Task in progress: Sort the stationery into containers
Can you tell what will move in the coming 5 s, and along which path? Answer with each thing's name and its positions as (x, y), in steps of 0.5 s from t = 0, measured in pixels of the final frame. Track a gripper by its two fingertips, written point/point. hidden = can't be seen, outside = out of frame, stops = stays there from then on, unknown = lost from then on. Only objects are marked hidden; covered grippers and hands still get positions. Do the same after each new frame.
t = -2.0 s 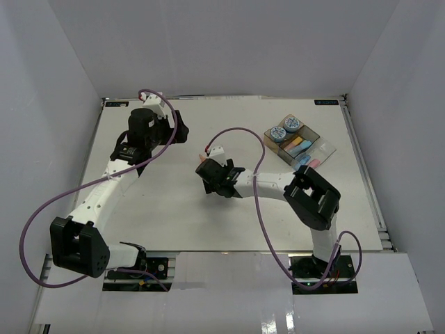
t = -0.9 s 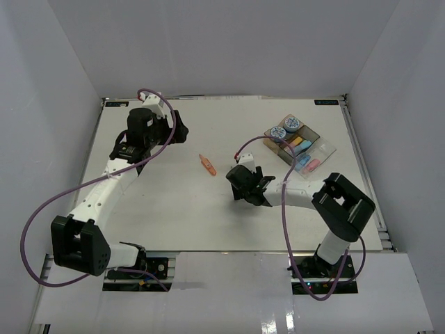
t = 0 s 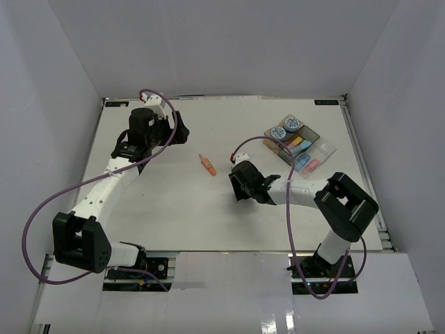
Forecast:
green highlighter: hidden hidden hidden (233, 166) (228, 156) (222, 152) (219, 150) stops
robot's left gripper: (167, 132)/(188, 131) (167, 132)/(188, 131) (167, 133)/(188, 132) (171, 134)/(191, 134) (178, 138)/(197, 137) (195, 157)/(210, 151) (199, 150)/(212, 142) (201, 148)/(213, 141) (200, 146)/(213, 139) (197, 147)/(210, 141) (204, 146)/(214, 139)
robot's right gripper: (237, 191)/(246, 188) (239, 190)/(247, 186) (238, 188)/(243, 186) (241, 185)/(246, 182) (236, 172)/(241, 170) (226, 163)/(230, 160) (225, 164)/(229, 161) (225, 164)/(229, 161) (224, 163)/(228, 160) (227, 164)/(231, 161) (227, 164)/(231, 161)

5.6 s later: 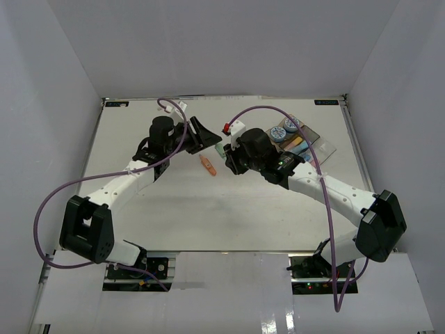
robot's right gripper: (226, 163)/(230, 160) (227, 163)/(231, 160) (227, 165)/(231, 162) (227, 163)/(231, 160) (228, 167)/(232, 164) (228, 168)/(232, 165) (229, 168)/(232, 165) (228, 166)/(232, 163) (228, 166)/(232, 163) (228, 167)/(232, 163) (229, 173)/(239, 164)

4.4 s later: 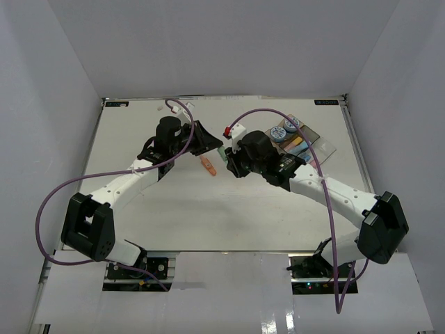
green highlighter: (222, 153) (223, 153) (224, 149) (225, 148) (225, 151) (225, 155) (226, 158) (228, 162) (231, 164) stops
robot's left gripper: (220, 143)/(222, 143) (221, 142)/(222, 141) (224, 140)/(225, 140) (227, 137)/(228, 137) (226, 141)/(227, 141) (226, 143)/(227, 143) (228, 145)/(229, 145) (223, 143)/(231, 145) (210, 141)/(220, 147) (216, 147)/(226, 154) (222, 147)/(230, 154)
robot's right gripper: (228, 166)/(232, 163) (228, 172)/(238, 164) (234, 174)/(242, 163) (230, 173)/(234, 161) (227, 170)/(229, 158) (223, 171)/(223, 161) (222, 166)/(222, 163) (226, 173)/(226, 171) (230, 175)/(230, 173) stops

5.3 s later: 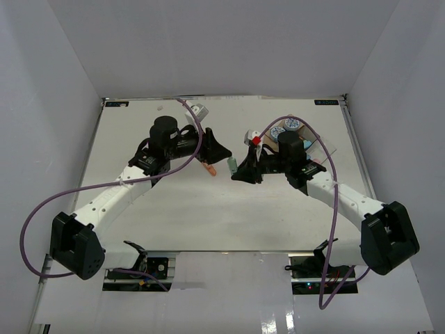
green highlighter: (232, 164) (233, 164) (232, 164) (231, 164) (232, 160) (233, 153) (234, 150) (233, 151) stops
robot's left gripper: (223, 147)/(231, 152) (225, 144)/(233, 149) (227, 146)/(234, 149) (228, 146)/(235, 150) (217, 127)/(227, 133) (216, 141)/(223, 147) (221, 136)/(231, 150) (220, 143)/(232, 166) (223, 140)/(235, 164) (230, 141)/(238, 168) (231, 142)/(239, 169)
robot's right gripper: (231, 177)/(231, 174) (232, 175)/(232, 173) (232, 176)/(232, 173) (231, 176)/(232, 173) (231, 173)/(232, 171) (233, 170)/(234, 168) (233, 166)/(234, 165) (233, 166)/(234, 165) (232, 168)/(233, 166) stops

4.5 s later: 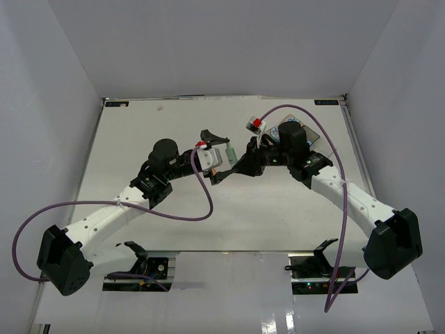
robot's left gripper: (230, 141)/(238, 168) (231, 142)/(239, 169) (230, 139)/(238, 166) (230, 145)/(236, 171) (229, 145)/(235, 170) (222, 144)/(230, 169) (220, 137)/(230, 162) (219, 129)/(231, 154) (218, 127)/(232, 151) (219, 125)/(232, 148) (216, 121)/(230, 144)

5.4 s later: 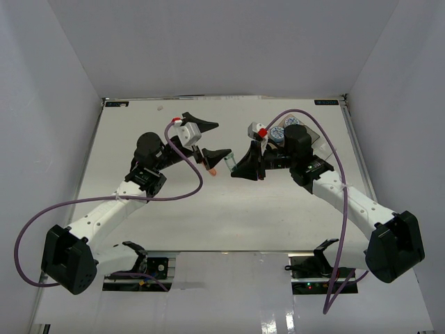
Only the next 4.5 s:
robot's left gripper: (219, 124)/(231, 148) (219, 134)/(230, 157) (220, 133)/(230, 157) (220, 134)/(231, 157) (221, 135)/(232, 158) (222, 136)/(233, 159) (223, 132)/(233, 156) (219, 132)/(226, 147) (223, 143)/(226, 155) (228, 146)/(229, 155)
robot's right gripper: (231, 173)/(231, 171) (230, 172)/(231, 170) (230, 171)/(230, 169) (230, 170)/(230, 168) (229, 169)/(229, 167) (228, 168)/(228, 166) (227, 168)/(227, 165) (229, 166)/(230, 164) (233, 164)/(233, 161) (234, 165)/(234, 163)

